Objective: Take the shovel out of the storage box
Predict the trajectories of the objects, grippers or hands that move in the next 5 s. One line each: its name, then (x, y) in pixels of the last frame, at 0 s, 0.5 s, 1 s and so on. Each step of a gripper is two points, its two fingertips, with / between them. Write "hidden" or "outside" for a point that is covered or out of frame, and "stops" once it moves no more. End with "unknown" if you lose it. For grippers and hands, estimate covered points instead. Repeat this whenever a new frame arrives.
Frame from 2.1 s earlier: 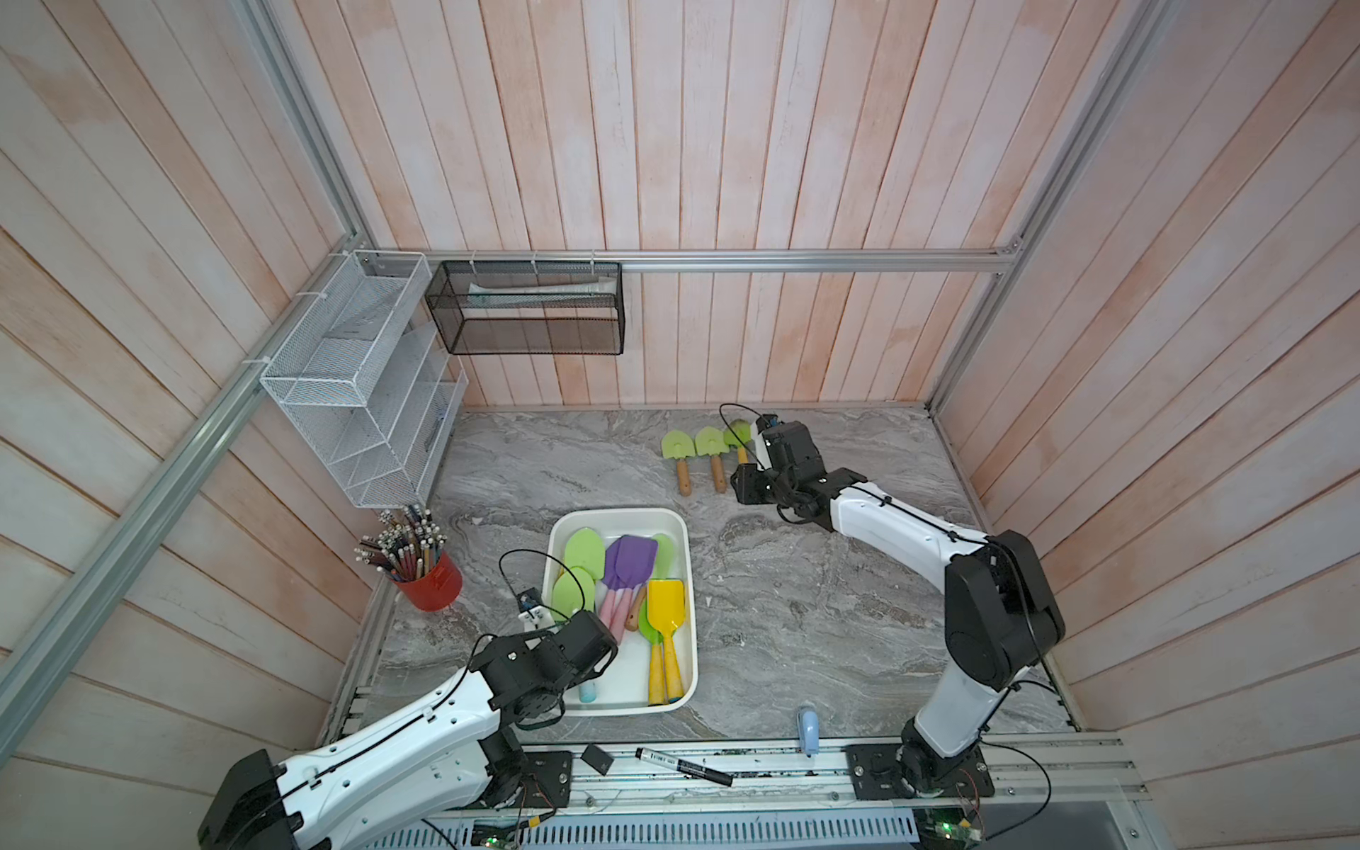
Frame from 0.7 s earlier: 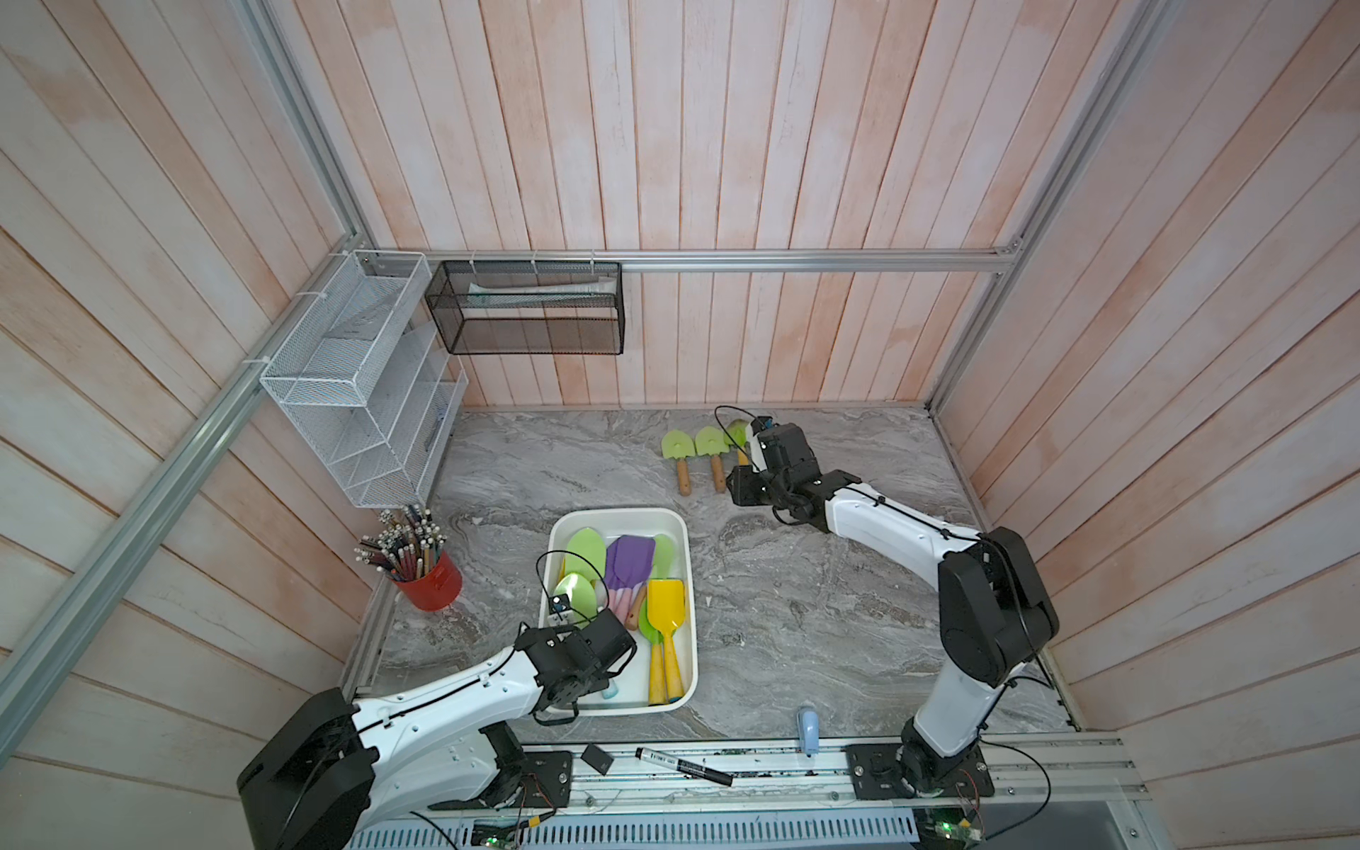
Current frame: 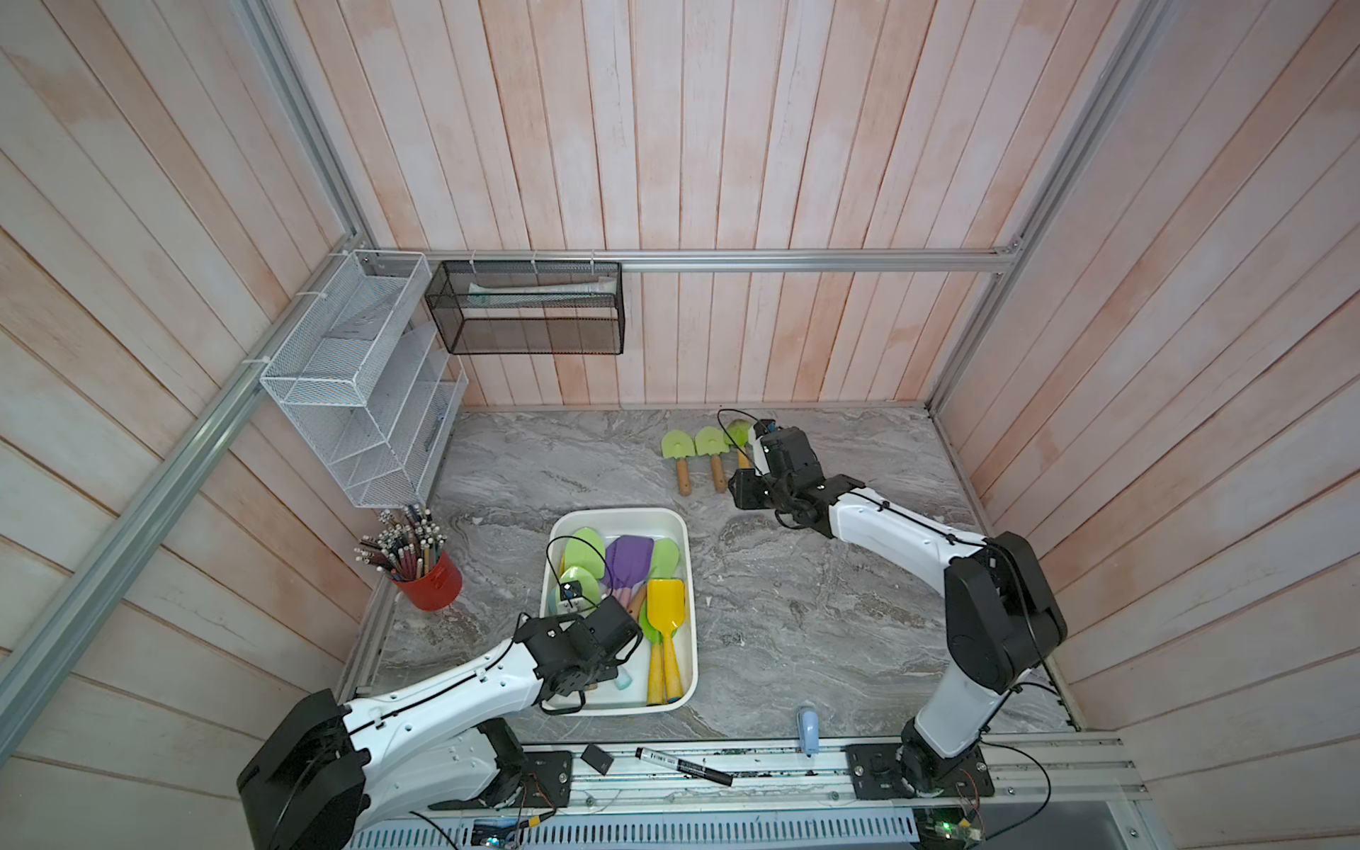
light green shovel with wooden handle: (584, 612) (608, 563) (620, 550) (632, 537) (642, 527) (650, 522) (690, 495) (729, 470) (762, 450) (775, 445) (774, 449)
robot's left gripper: (583, 660)/(595, 657) (612, 612)/(623, 609) (637, 569)/(644, 566) (657, 564)/(660, 561) (662, 562)/(664, 560) (662, 562)/(665, 560) (652, 569)/(660, 564) (614, 589)/(635, 579) (613, 614)/(637, 604) (614, 629)/(638, 619) (614, 631)/(639, 620)
robot's right gripper: (729, 484)/(749, 483) (729, 487)/(749, 486) (690, 512)/(700, 511) (660, 537)/(662, 537) (644, 538)/(644, 538) (640, 540)/(640, 540) (661, 518)/(661, 519) (728, 472)/(731, 475) (757, 444)/(766, 447) (774, 450)/(783, 452) (770, 458)/(779, 459)

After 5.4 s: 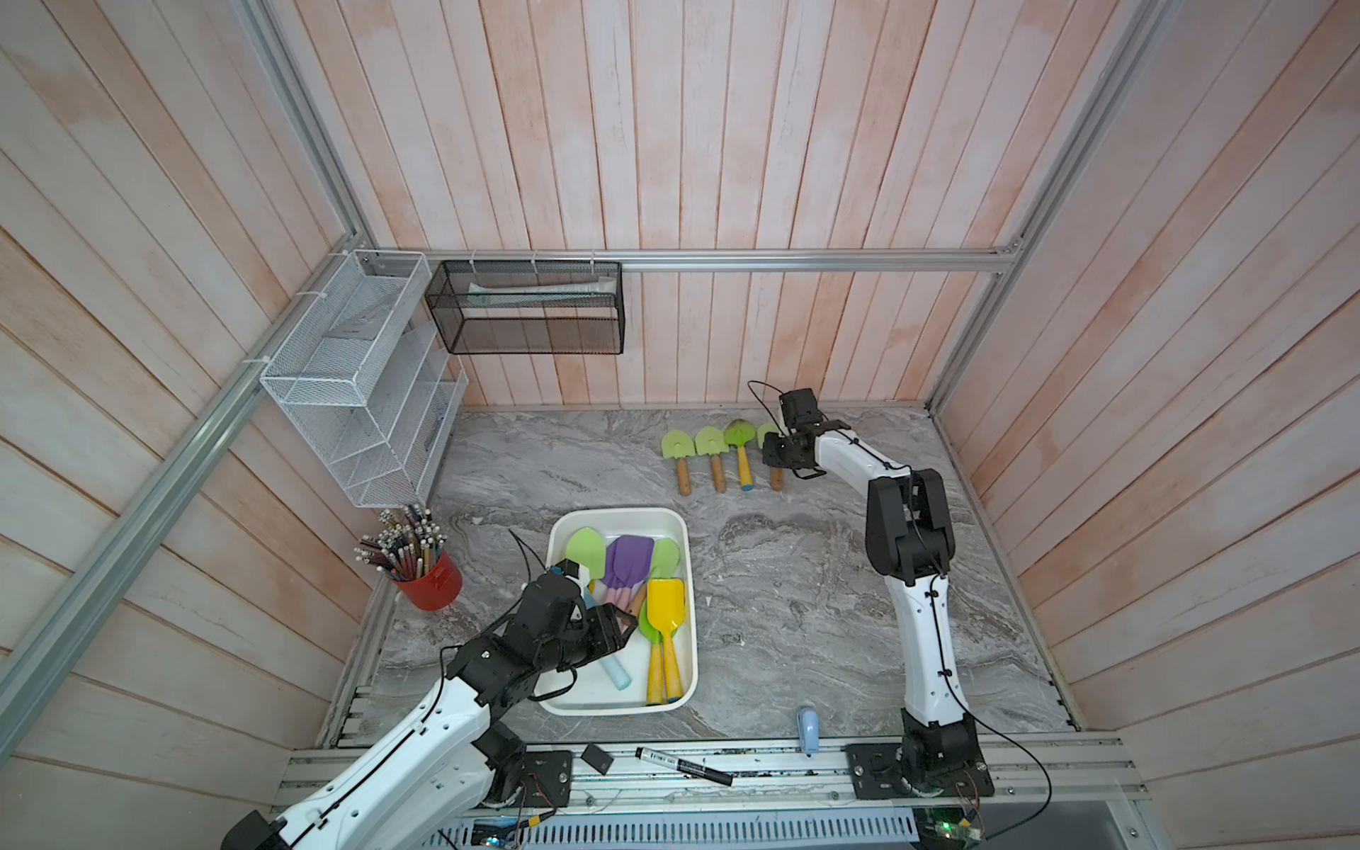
light blue shovel: (593, 642) (591, 638) (588, 634) (586, 631) (587, 626) (587, 610) (596, 584) (613, 556) (625, 544) (637, 532) (641, 527)
robot's left gripper: (611, 634)/(636, 623) (602, 654)/(631, 644) (595, 668)/(626, 657) (593, 674)/(617, 667) (594, 673)/(608, 668) (588, 666)/(600, 661) (599, 626)/(611, 622) (630, 595)/(638, 591) (643, 586)/(648, 582) (654, 572)/(657, 569) (658, 570)/(659, 567)
robot's right gripper: (768, 456)/(778, 457) (773, 461)/(793, 464) (784, 446)/(806, 450) (774, 455)/(796, 459) (772, 453)/(794, 457) (769, 456)/(791, 460) (768, 461)/(789, 464) (743, 486)/(760, 488) (702, 512)/(711, 513) (670, 532)/(675, 533) (651, 531)/(652, 534)

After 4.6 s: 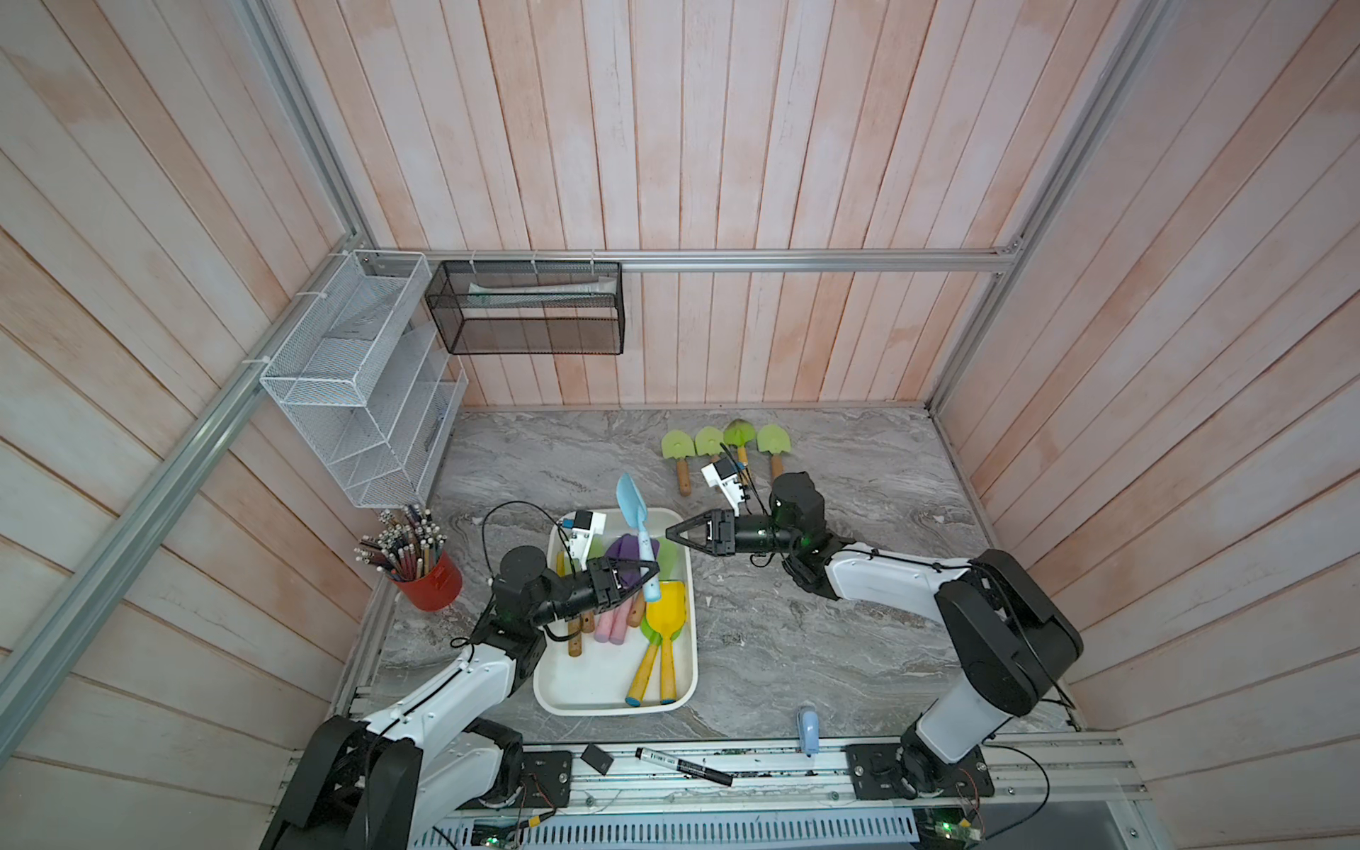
light blue shovel: (640, 529) (641, 526) (642, 525) (649, 518) (691, 493) (757, 455) (783, 451) (809, 447) stops
robot's left gripper: (655, 570)/(657, 568) (658, 570)/(660, 567) (659, 567)/(660, 564) (658, 571)/(660, 566) (646, 563)/(658, 556) (637, 583)/(657, 577) (656, 613)/(681, 612) (671, 634)/(696, 635) (669, 631)/(695, 632) (667, 636)/(694, 637) (666, 642)/(693, 643)
robot's right gripper: (666, 534)/(670, 536) (648, 529)/(648, 532) (637, 536)/(636, 538) (638, 534)/(637, 535) (686, 494)/(686, 496) (751, 458)/(754, 461) (796, 455)/(804, 457) (812, 450)/(819, 452) (804, 443)/(812, 445) stops

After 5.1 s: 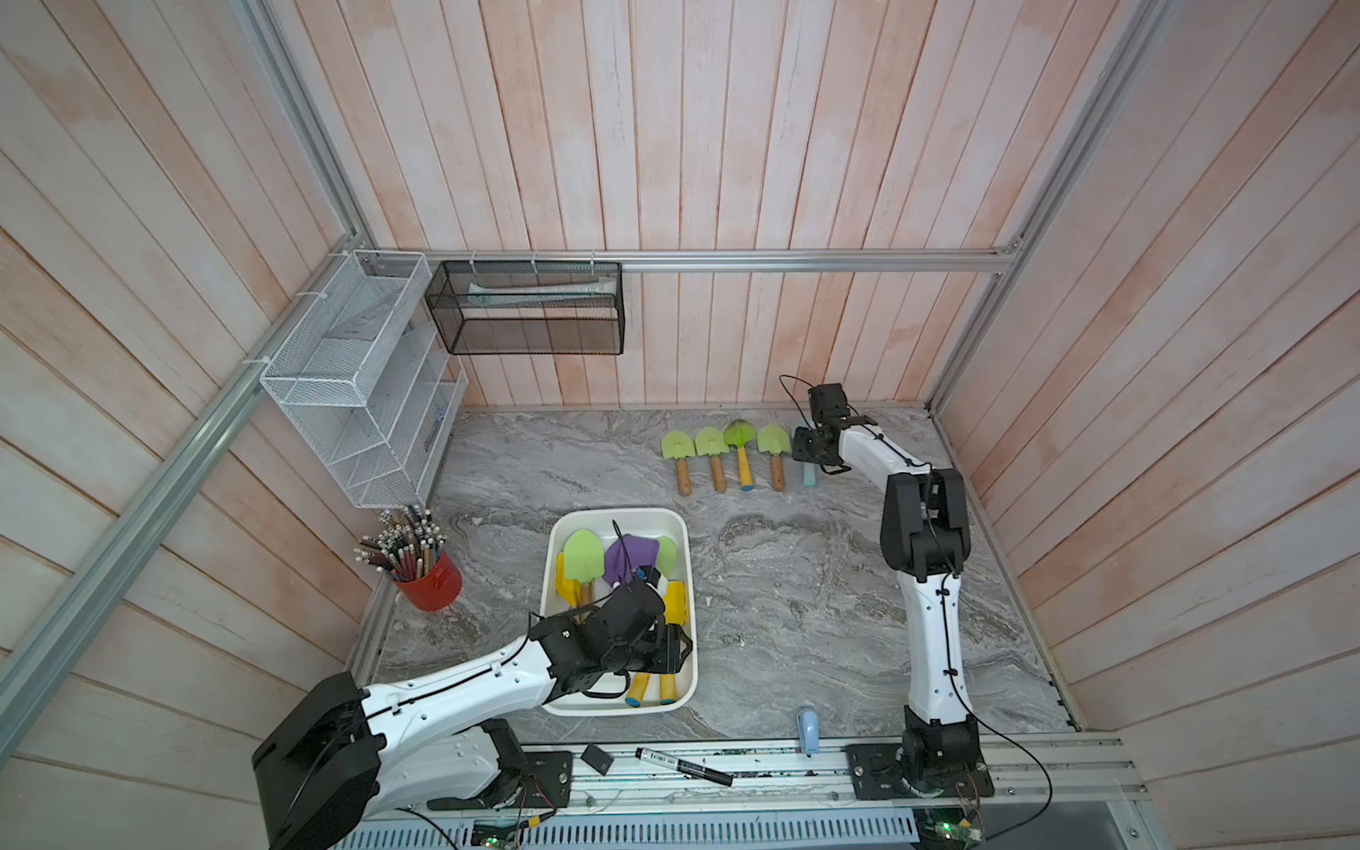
yellow shovel: (667, 629) (667, 629) (666, 629) (665, 629) (653, 607) (631, 552) (630, 544) (635, 528) (638, 522) (641, 518) (668, 500)
robot's left gripper: (664, 645)/(691, 646) (654, 668)/(682, 670) (651, 673)/(675, 675) (657, 673)/(669, 674) (650, 648)/(662, 648) (636, 589)/(646, 586) (642, 579)/(646, 575) (648, 565)/(650, 561) (651, 558)/(653, 555) (652, 559)/(653, 556) (647, 569)/(653, 561)
robot's right gripper: (798, 449)/(817, 452) (804, 441)/(826, 447) (789, 458)/(812, 463) (784, 462)/(806, 466) (775, 462)/(798, 465) (744, 477)/(764, 479) (689, 509)/(698, 512) (658, 530)/(663, 534) (639, 528)/(641, 532) (632, 532)/(632, 534) (651, 515)/(652, 517)

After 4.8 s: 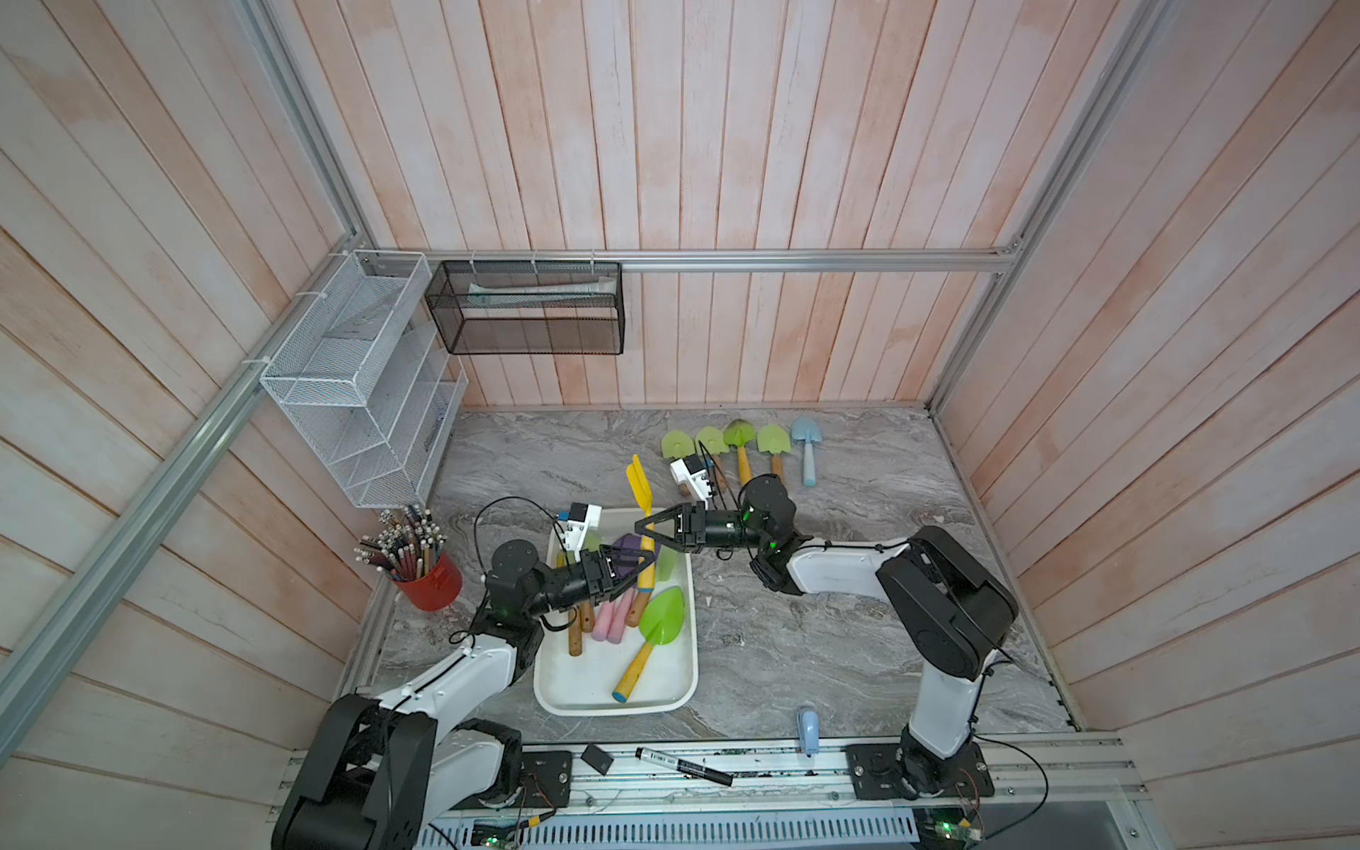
yellow shovel: (644, 514) (703, 478) (778, 442) (822, 448) (848, 448) (844, 441) (839, 441) (839, 442) (839, 442) (839, 442) hidden
robot's left gripper: (650, 566)/(653, 557) (640, 567)/(651, 560) (652, 606)/(673, 603) (645, 625)/(669, 625) (620, 637)/(648, 637) (611, 643)/(641, 642) (611, 646)/(642, 645) (608, 650)/(638, 648) (607, 651)/(638, 648) (602, 653)/(635, 650) (604, 664)/(639, 663)
robot's right gripper: (636, 527)/(636, 529) (694, 486)/(696, 488) (768, 451)/(773, 453) (815, 454)/(823, 456) (850, 456)/(858, 458) (840, 441)/(848, 442) (835, 442)/(842, 443) (833, 442)/(841, 444) (830, 447)/(841, 450) (839, 423)/(860, 428) (784, 450)/(806, 452)

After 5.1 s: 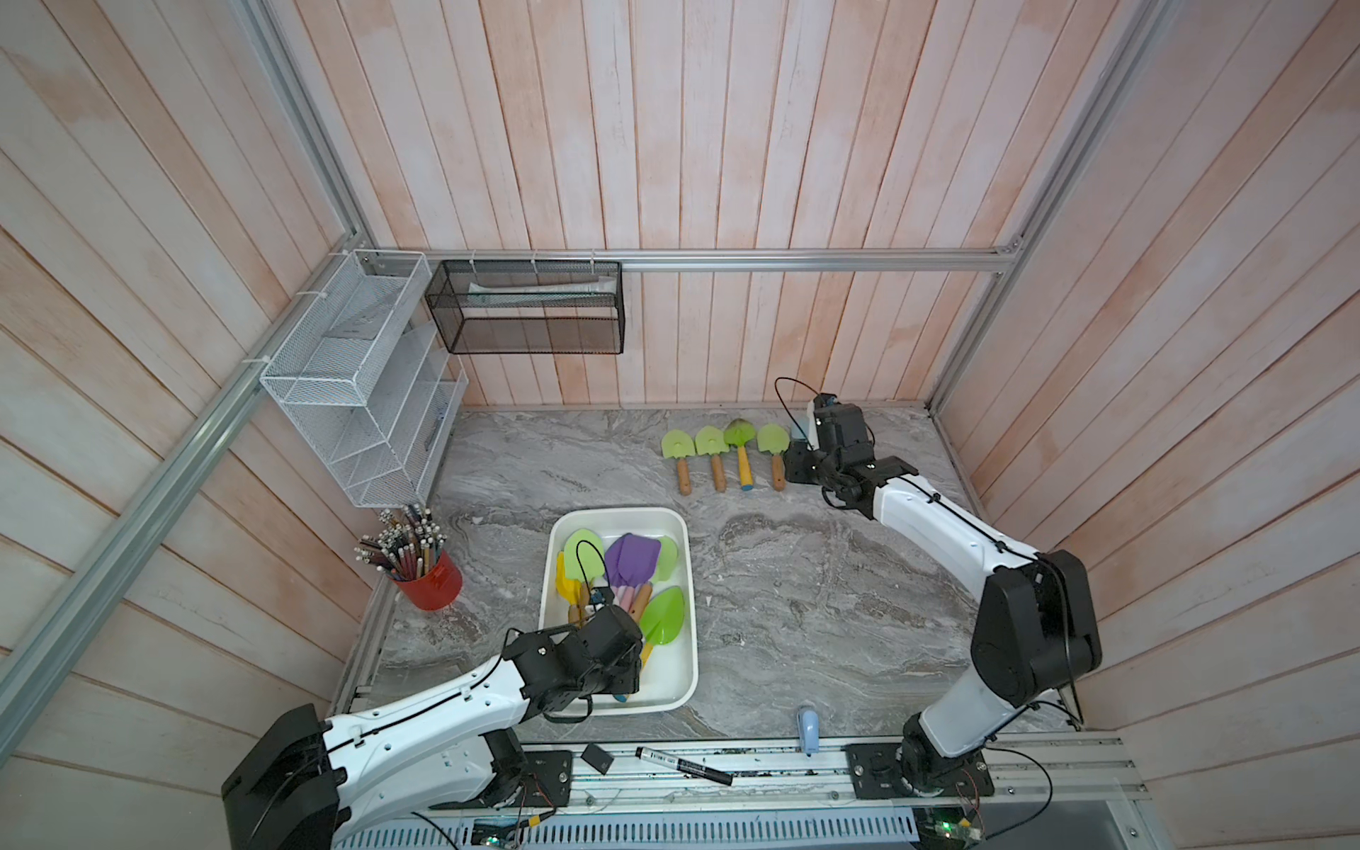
bright green shovel with yellow handle: (652, 637) (652, 637) (655, 637) (657, 629) (654, 610) (634, 551) (639, 532) (641, 522) stops
robot's left gripper: (605, 666)/(639, 666) (615, 677)/(649, 682) (626, 678)/(649, 682) (639, 679)/(652, 682) (643, 657)/(655, 659) (631, 594)/(641, 591) (641, 576)/(645, 571) (647, 562)/(649, 558) stops
robot's right gripper: (785, 456)/(807, 458) (787, 464)/(809, 467) (783, 462)/(804, 465) (782, 472)/(803, 474) (785, 467)/(806, 470) (760, 480)/(775, 484) (706, 509)/(715, 510) (671, 532)/(676, 533) (652, 529)/(655, 531) (639, 526)/(639, 528) (636, 520)/(634, 523)

